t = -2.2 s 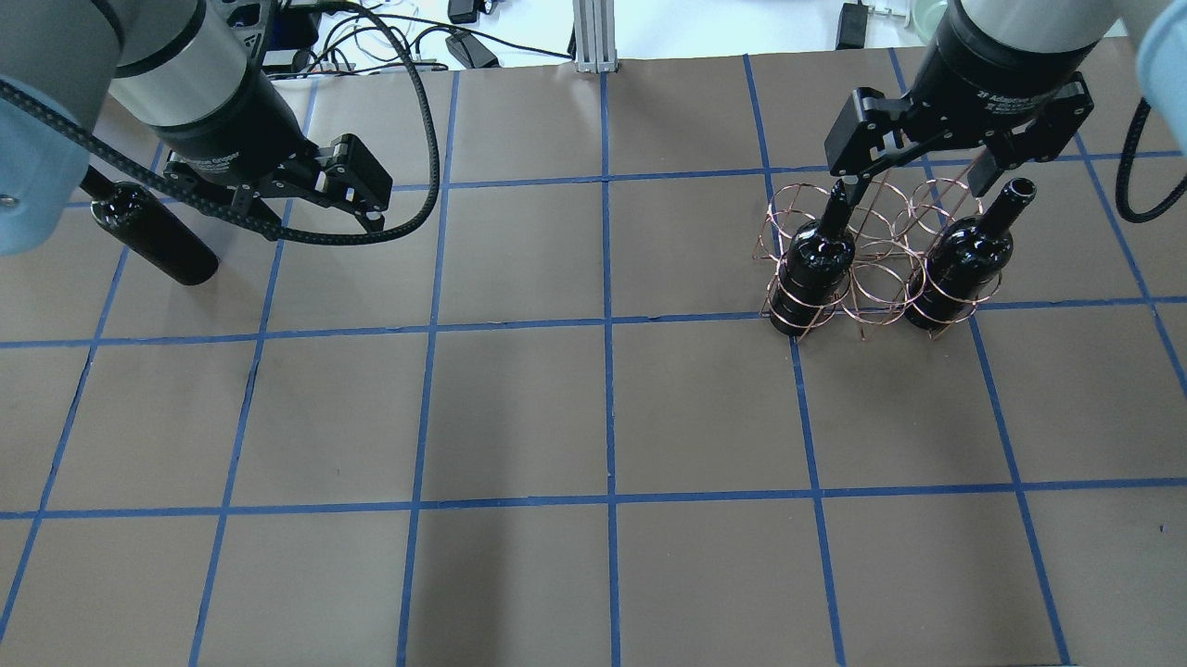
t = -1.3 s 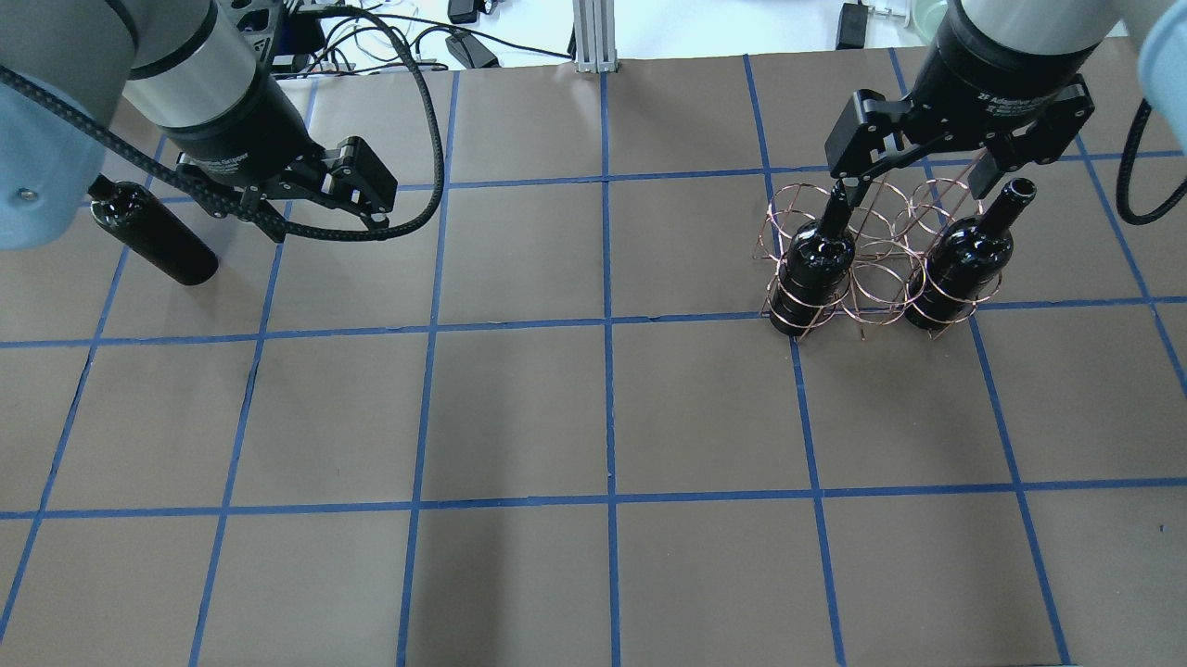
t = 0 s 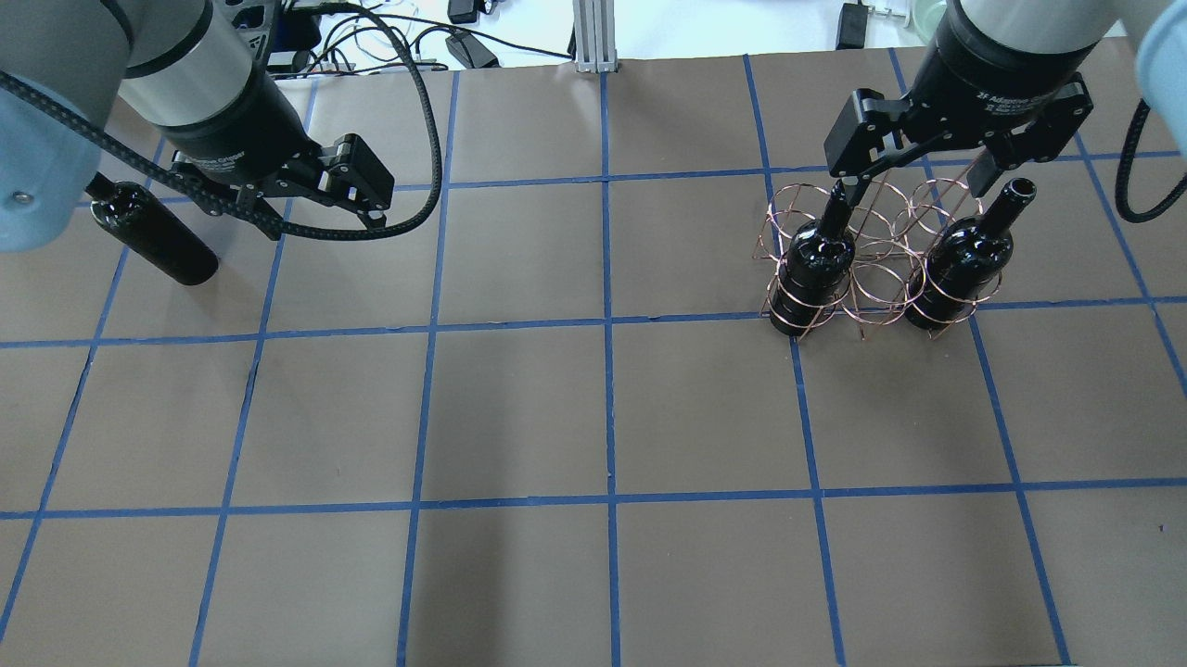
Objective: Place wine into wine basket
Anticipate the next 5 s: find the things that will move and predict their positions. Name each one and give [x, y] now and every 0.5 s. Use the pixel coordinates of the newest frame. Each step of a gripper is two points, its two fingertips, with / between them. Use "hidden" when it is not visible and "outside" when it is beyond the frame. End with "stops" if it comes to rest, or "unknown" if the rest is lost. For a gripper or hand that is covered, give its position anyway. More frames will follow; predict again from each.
dark wine bottle: [146, 226] [146, 226] [146, 226] [146, 226] [146, 226] [146, 226] [146, 226] [146, 226] [146, 226] [145, 224] [182, 214]
robot's left gripper: [284, 231]/[377, 228] [280, 232]/[374, 230] [203, 215]/[293, 212] [74, 173]/[158, 178] [9, 150]/[84, 164] [16, 139]/[85, 153] [46, 149]/[106, 162] [60, 159]/[112, 170] [67, 170]/[114, 179] [87, 180]/[108, 184] [101, 162]/[126, 164]

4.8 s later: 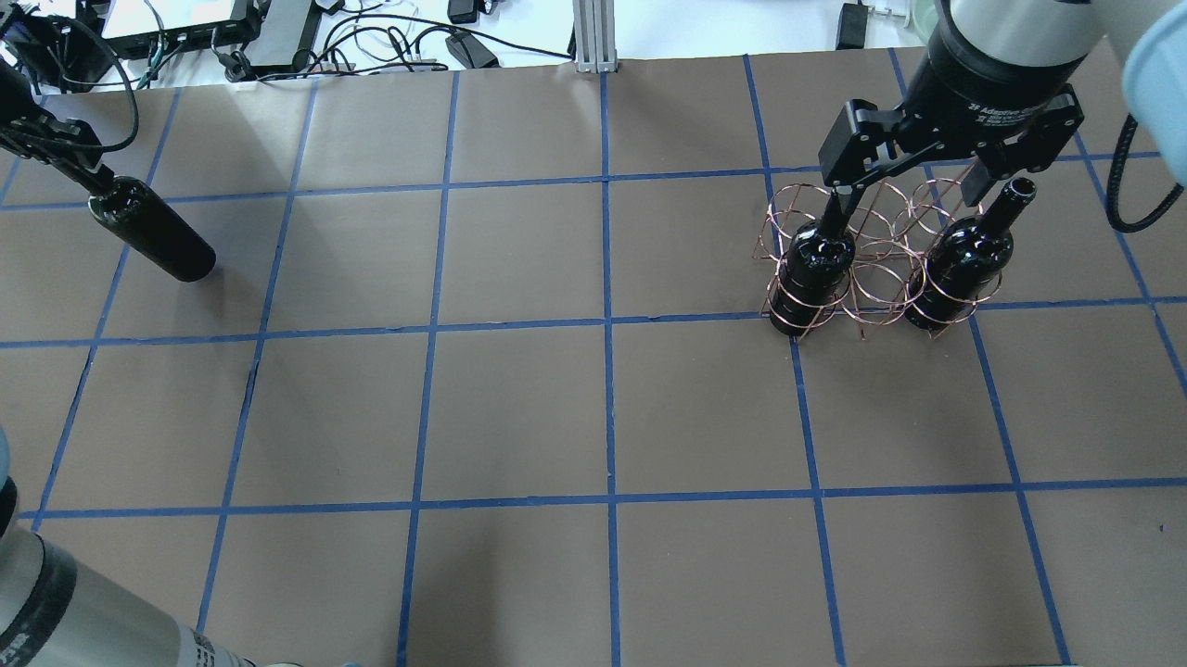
dark wine bottle: [143, 221] [227, 207] [316, 226] [430, 281] [474, 327] [483, 346] [489, 358] stops
robot's left gripper: [84, 174]/[107, 177] [162, 155]/[187, 156] [298, 180]/[325, 178] [402, 242]/[430, 241] [438, 294]/[467, 294] [451, 307]/[479, 308] [457, 318]/[484, 319] [440, 311]/[494, 310] [347, 230]/[437, 221] [195, 180]/[288, 169] [120, 202]/[215, 186]
robot's right gripper: [849, 204]/[961, 199] [850, 204]/[961, 199] [850, 205]/[961, 199] [850, 205]/[961, 199] [850, 205]/[961, 199] [850, 205]/[962, 200] [850, 205]/[962, 200] [850, 205]/[962, 200] [844, 205]/[953, 201] [716, 227]/[820, 228] [525, 254]/[620, 267]

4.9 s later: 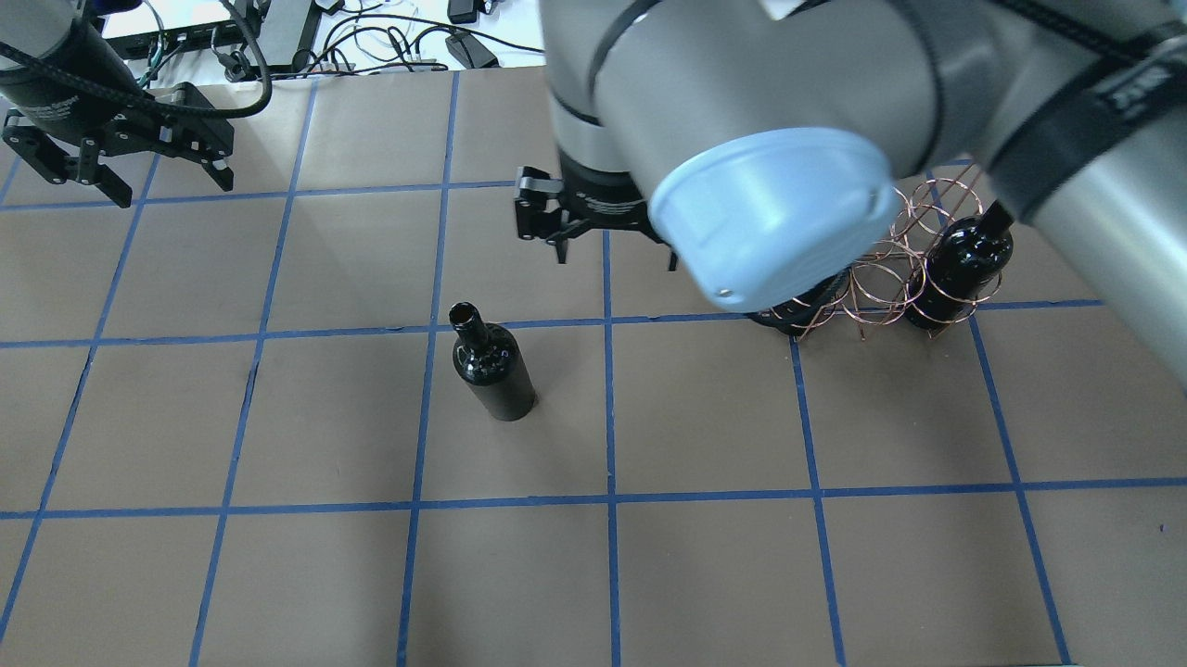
dark wine bottle: [492, 365] [492, 365] [492, 365] [492, 365] [492, 365] [492, 365] [492, 365] [492, 365] [586, 319] [726, 275] [871, 245]
robot's left gripper: [127, 201]/[222, 185] [85, 213]/[182, 193] [81, 226]/[179, 206] [89, 229]/[185, 208] [83, 229]/[179, 208] [81, 229]/[177, 208] [84, 231]/[180, 210] [85, 232]/[181, 211] [85, 231]/[181, 211] [85, 231]/[181, 210] [69, 234]/[168, 216]
robot's right gripper: [559, 250]/[655, 260] [442, 275]/[527, 295] [443, 307]/[522, 324] [448, 319]/[525, 333] [451, 315]/[516, 327] [456, 316]/[515, 325] [467, 318]/[506, 324] [475, 317]/[502, 321] [527, 267]/[558, 272] [765, 202]/[804, 199] [912, 171]/[952, 161]

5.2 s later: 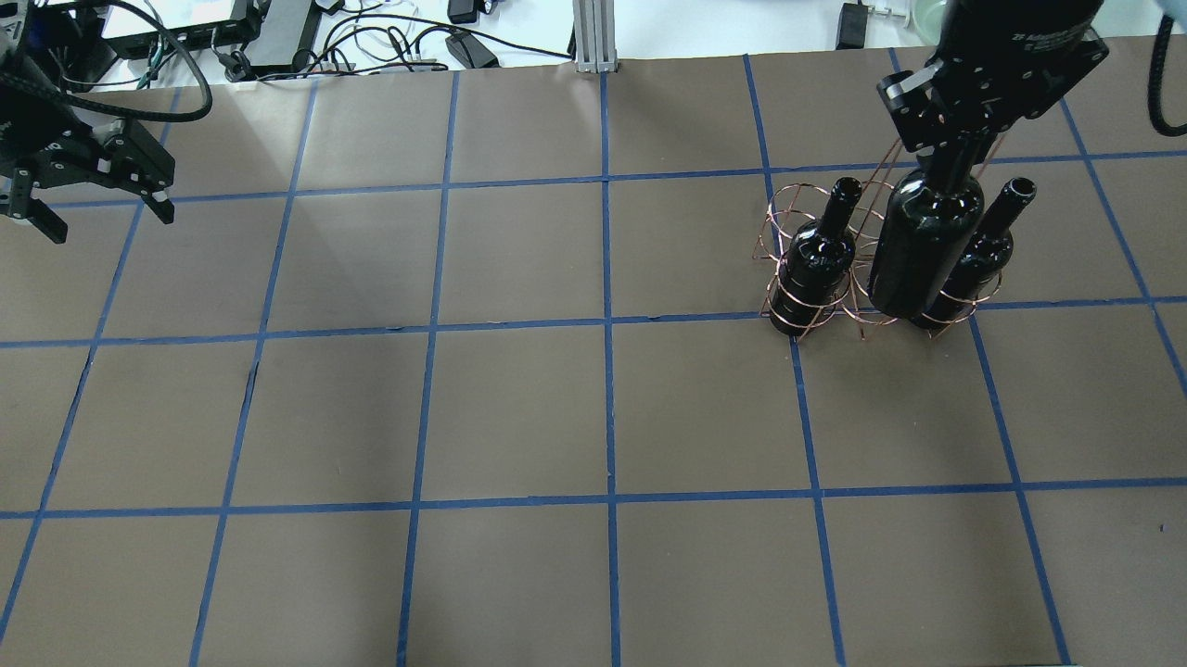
dark wine bottle: [926, 233] [932, 214] [932, 202] [925, 207] [922, 213] [916, 225] [908, 236] [903, 243] [898, 251] [894, 258] [894, 263]
robot's left gripper: [67, 235]/[167, 217] [75, 236]/[174, 219] [75, 236]/[174, 219] [74, 236]/[174, 219] [75, 237]/[174, 219] [76, 237]/[175, 219] [75, 237]/[173, 220] [73, 237]/[172, 221] [75, 237]/[173, 219] [89, 238]/[186, 220] [160, 230]/[256, 217]
robot's right gripper: [944, 165]/[984, 155] [978, 147]/[1016, 138] [956, 135]/[990, 128] [945, 146]/[977, 138] [945, 154]/[976, 146] [939, 165]/[970, 157] [928, 177]/[957, 169] [918, 190]/[946, 182] [911, 201]/[938, 193] [907, 210]/[934, 202] [898, 205]/[962, 185]

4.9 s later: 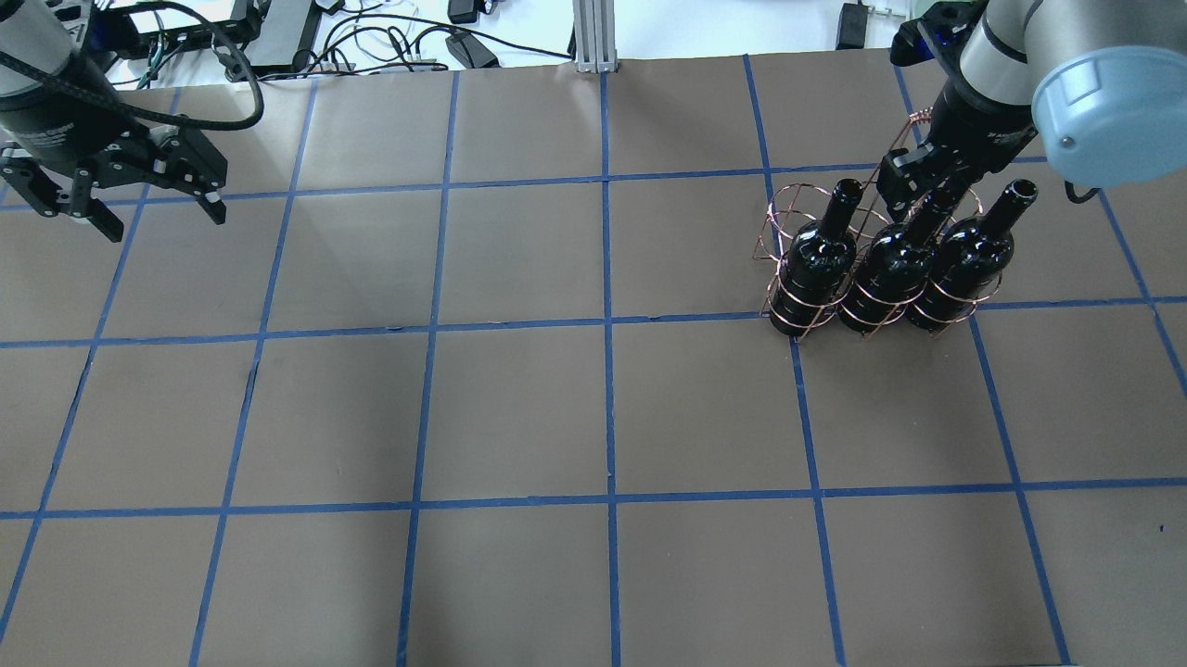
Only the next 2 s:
robot's left gripper: [143, 232]/[238, 217] [235, 225]/[332, 219] [259, 225]/[356, 220] [258, 231]/[355, 226] [260, 236]/[357, 232]
robot's right gripper: [898, 210]/[956, 192] [904, 175]/[994, 151] [838, 188]/[948, 185] [821, 209]/[932, 200] [822, 218]/[932, 205]

